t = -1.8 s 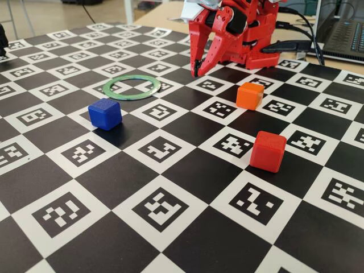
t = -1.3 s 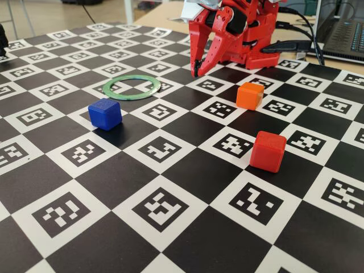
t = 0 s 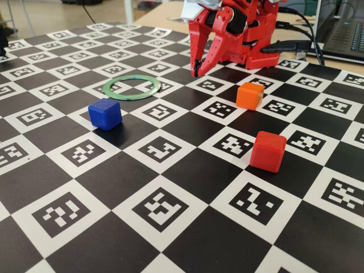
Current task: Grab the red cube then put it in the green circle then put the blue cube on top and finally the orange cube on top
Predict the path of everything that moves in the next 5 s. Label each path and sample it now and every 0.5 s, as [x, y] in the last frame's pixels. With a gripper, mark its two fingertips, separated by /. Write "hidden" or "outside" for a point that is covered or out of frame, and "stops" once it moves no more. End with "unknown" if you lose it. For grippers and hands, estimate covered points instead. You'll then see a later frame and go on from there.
red robot gripper: [200, 76]/[195, 77] [198, 59]/[193, 61] outside outside outside [241, 81]/[279, 67] [248, 134]/[284, 112] [252, 166]/[284, 139] [257, 179]/[280, 149] [267, 184]/[277, 152] [274, 186]/[277, 152]

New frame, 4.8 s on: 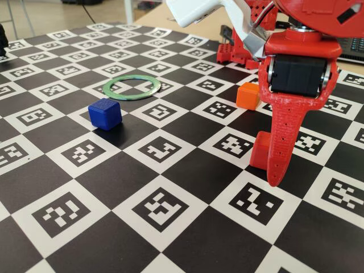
red cube: [268, 151] [268, 151] [265, 143] [261, 128] [247, 110] [198, 75] [149, 41] [130, 38] [129, 55] [130, 68] [131, 72]
red robot gripper: [274, 186]/[277, 152] [268, 185]/[274, 152] [263, 172]/[269, 143] [260, 151]/[265, 127] [246, 128]/[252, 108] [192, 89]/[206, 76] [138, 51]/[159, 44] [117, 46]/[140, 41] [117, 64]/[139, 58] [118, 77]/[138, 70] [120, 81]/[140, 74]

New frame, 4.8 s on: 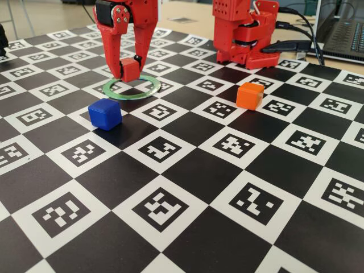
red cube: [130, 70] [134, 75] [133, 76] [133, 78] stops
red robot gripper: [118, 79]/[139, 72] [122, 84]/[142, 77] [122, 86]/[142, 78] [122, 87]/[142, 79] [117, 89]/[142, 79] [114, 82]/[140, 72] [106, 61]/[135, 52] [108, 49]/[140, 41] [120, 59]/[152, 49] [104, 76]/[146, 64] [89, 106]/[131, 92]

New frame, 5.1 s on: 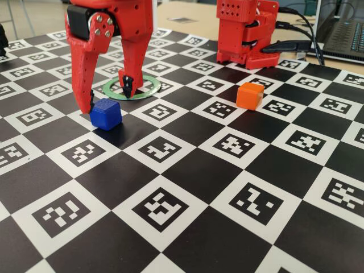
blue cube: [105, 114] [105, 115] [105, 115] [105, 109] [105, 78] [106, 46] [108, 24] [115, 33] [123, 43] [129, 52] [129, 55]
red robot gripper: [86, 113]/[129, 98] [75, 124]/[118, 109] [82, 130]/[121, 112] [81, 123]/[118, 106] [85, 90]/[118, 77] [89, 56]/[118, 47] [94, 31]/[119, 25] [102, 41]/[125, 34] [110, 51]/[132, 44] [117, 60]/[137, 52] [118, 63]/[138, 55]

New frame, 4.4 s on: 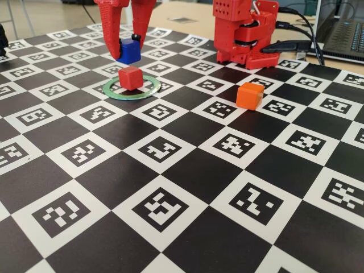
blue cube: [129, 51] [129, 54] [130, 58] [130, 60] stops
red robot gripper: [117, 60]/[137, 51] [117, 63]/[138, 54] [118, 65]/[138, 57] [118, 66]/[140, 58] [116, 65]/[142, 56] [113, 63]/[144, 53] [144, 35]/[181, 23] [194, 43]/[224, 30] [231, 36]/[266, 30] [233, 56]/[267, 50] [236, 82]/[264, 68]

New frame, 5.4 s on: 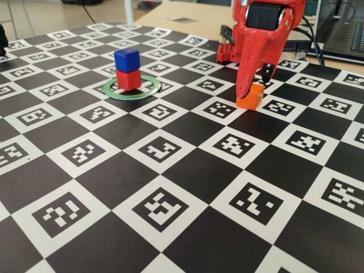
orange cube: [250, 96] [250, 96] [250, 96] [250, 96] [250, 96] [250, 96] [250, 96] [234, 64] [185, 18] [144, 0] [132, 10]
red robot gripper: [241, 98]/[266, 83] [238, 114]/[263, 96] [229, 115]/[258, 95] [231, 116]/[257, 96] [236, 117]/[258, 97] [238, 117]/[257, 97] [242, 111]/[256, 96] [224, 78]/[243, 63] [170, 30]/[195, 18] [129, 6]/[154, 0] [118, 20]/[142, 11]

